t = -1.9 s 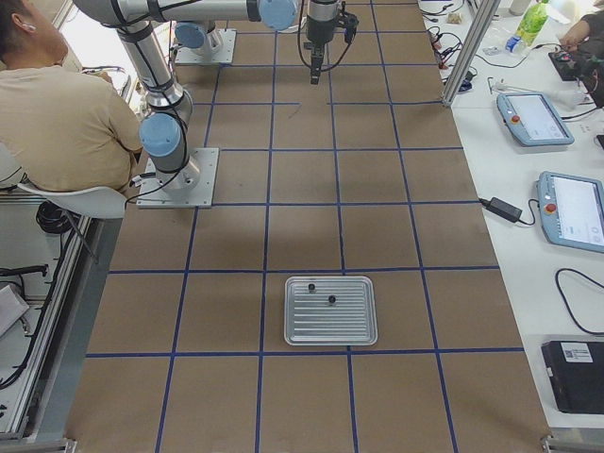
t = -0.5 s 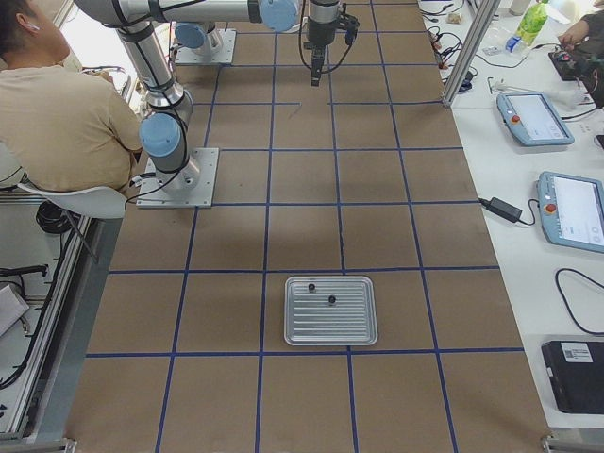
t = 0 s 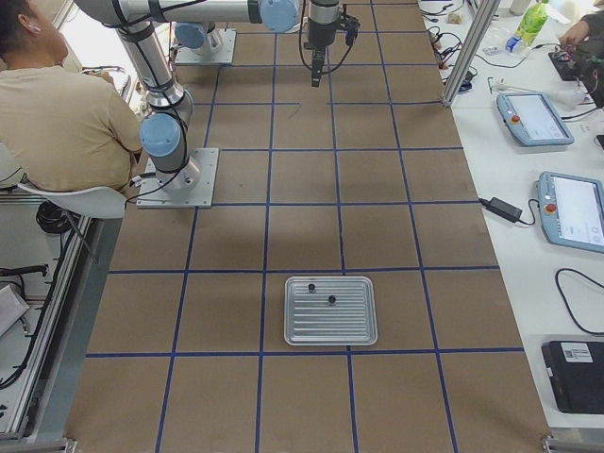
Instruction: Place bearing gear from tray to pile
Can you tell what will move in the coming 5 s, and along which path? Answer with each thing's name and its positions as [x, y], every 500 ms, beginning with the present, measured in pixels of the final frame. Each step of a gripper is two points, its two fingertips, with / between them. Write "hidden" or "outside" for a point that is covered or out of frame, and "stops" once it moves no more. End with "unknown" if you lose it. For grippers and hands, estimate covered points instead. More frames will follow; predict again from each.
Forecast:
robot's right gripper: [317, 67]/[315, 86] [320, 72]/[320, 91] [325, 107]/[330, 130] [331, 177]/[341, 203] [331, 236]/[343, 263] [325, 270]/[338, 298] [326, 282]/[337, 308] [326, 286]/[336, 309] [327, 289]/[335, 308] stops

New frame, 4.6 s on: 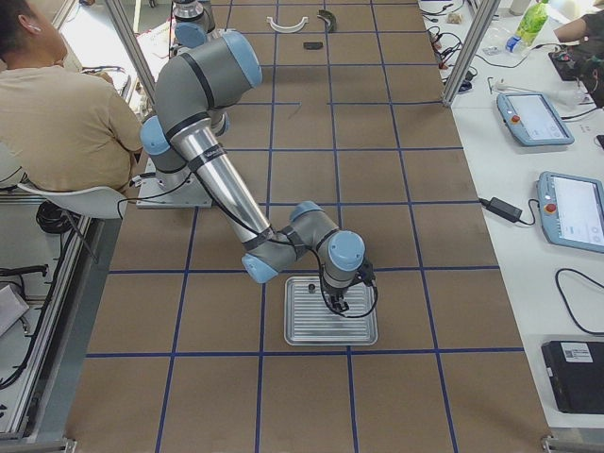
small black bearing gear: [332, 299] [332, 299] [333, 296] [339, 267] [356, 190] [353, 135] [339, 93] [328, 88] [322, 88] stops
robot's left gripper: outside outside outside outside outside outside outside outside outside outside [327, 7]/[330, 18]
robot's right gripper: [326, 290]/[334, 308] [327, 295]/[331, 305] [329, 295]/[331, 302] [339, 266]/[343, 272] [359, 188]/[361, 193] [355, 122]/[356, 126] [337, 89]/[338, 93] [327, 82]/[328, 86] [317, 82]/[318, 86] [325, 76]/[328, 90] [343, 95]/[348, 113]

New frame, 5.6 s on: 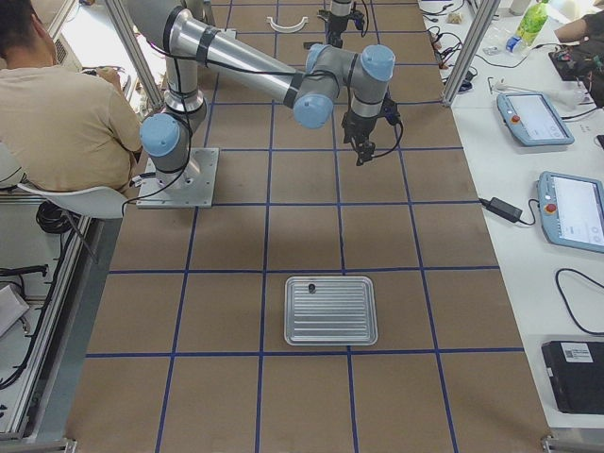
small black bearing gear: hidden hidden [320, 90] [321, 88] [321, 87] [329, 73] [327, 49] [324, 30] [321, 32] [318, 33] hidden
small black bearing gear: [311, 287] [311, 287] [311, 287] [311, 287] [311, 287] [311, 287] [312, 290] [314, 289] [323, 276] [331, 252] [335, 199]
robot's left gripper: [329, 52]/[332, 64] [324, 78]/[326, 91] [322, 82]/[323, 95] [322, 84]/[322, 93] [322, 87]/[322, 91] [331, 71]/[332, 75] [332, 39]/[332, 42] [323, 31]/[322, 34] [318, 32]/[318, 35] stops
robot's right gripper: [347, 145]/[359, 166] [333, 194]/[350, 218] [322, 240]/[340, 264] [316, 269]/[331, 292] [313, 275]/[326, 295] [313, 279]/[324, 296] [314, 281]/[322, 295] [315, 288]/[318, 293] [314, 287]/[317, 292] [339, 248]/[342, 252] [353, 184]/[355, 188]

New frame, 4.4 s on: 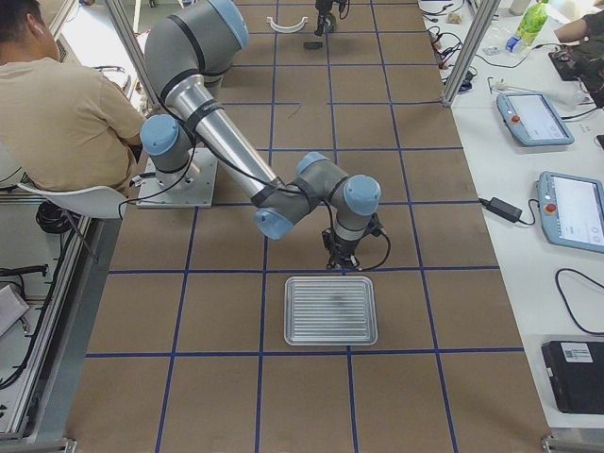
small black bearing gear: [329, 266] [334, 213] [338, 159] [339, 114] [328, 94] [323, 91] stops
robot's left gripper: [318, 34]/[318, 37] [318, 35]/[318, 38] [323, 25]/[322, 35] [330, 9]/[330, 19] outside/[335, 4] outside outside outside outside outside/[325, 8] [326, 41]/[328, 54]
robot's right gripper: [331, 263]/[335, 268] [351, 199]/[354, 203] [352, 147]/[354, 151] [342, 109]/[343, 113] [333, 91]/[333, 94] [326, 90]/[326, 93] [321, 86]/[320, 90] [326, 78]/[324, 94] [341, 82]/[340, 102] [331, 83]/[330, 103] [324, 78]/[323, 98]

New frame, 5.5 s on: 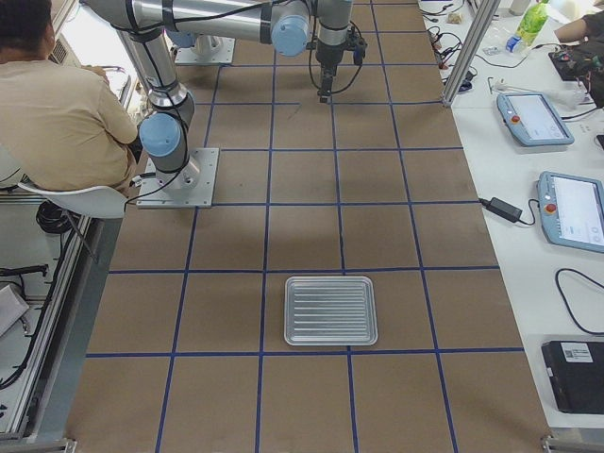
robot's left gripper: [326, 68]/[329, 81] [320, 78]/[322, 92] [319, 81]/[320, 95] [318, 86]/[318, 96] [321, 89]/[321, 92] [324, 65]/[324, 69] [312, 39]/[312, 42] [308, 33]/[307, 36] [308, 34]/[307, 37] [309, 35]/[308, 38] [316, 16]/[312, 26]

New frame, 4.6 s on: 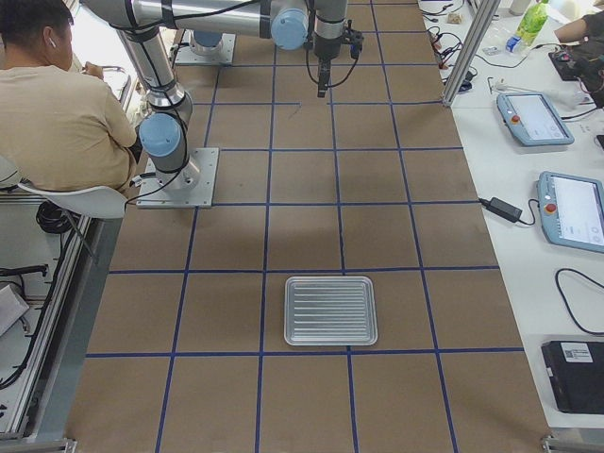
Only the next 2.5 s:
robot's left gripper: [310, 32]/[308, 38] [320, 7]/[317, 17] outside outside outside outside

